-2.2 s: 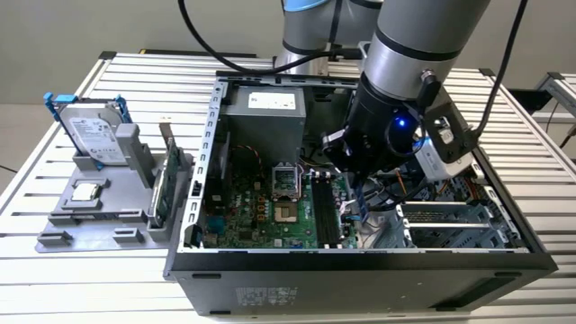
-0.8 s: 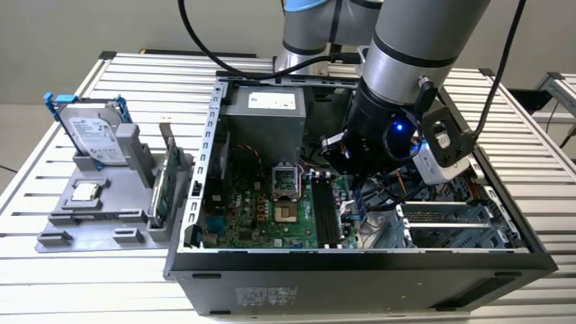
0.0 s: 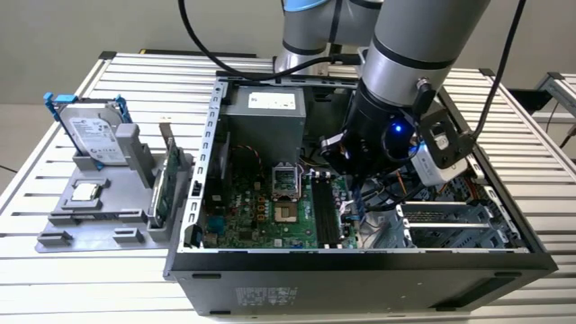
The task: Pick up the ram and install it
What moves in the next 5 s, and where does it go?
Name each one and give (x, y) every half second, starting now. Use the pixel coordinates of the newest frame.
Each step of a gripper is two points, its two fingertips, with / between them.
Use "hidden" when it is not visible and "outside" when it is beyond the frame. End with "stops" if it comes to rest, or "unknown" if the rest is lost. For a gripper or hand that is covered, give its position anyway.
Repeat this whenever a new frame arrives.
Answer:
blue RAM stick: (358, 199) (356, 199) (354, 200) (351, 200) (349, 201) (348, 201) (347, 201) (347, 201) (347, 202) (346, 204) (345, 206)
gripper: (355, 185)/(355, 185) (354, 187)/(354, 187) (352, 188)/(352, 188) (351, 189)/(351, 189) (348, 190)/(348, 190) (347, 191)/(347, 191) (347, 191)/(347, 191) (346, 191)/(346, 191) (346, 192)/(346, 192) (345, 194)/(345, 194) (344, 197)/(344, 197)

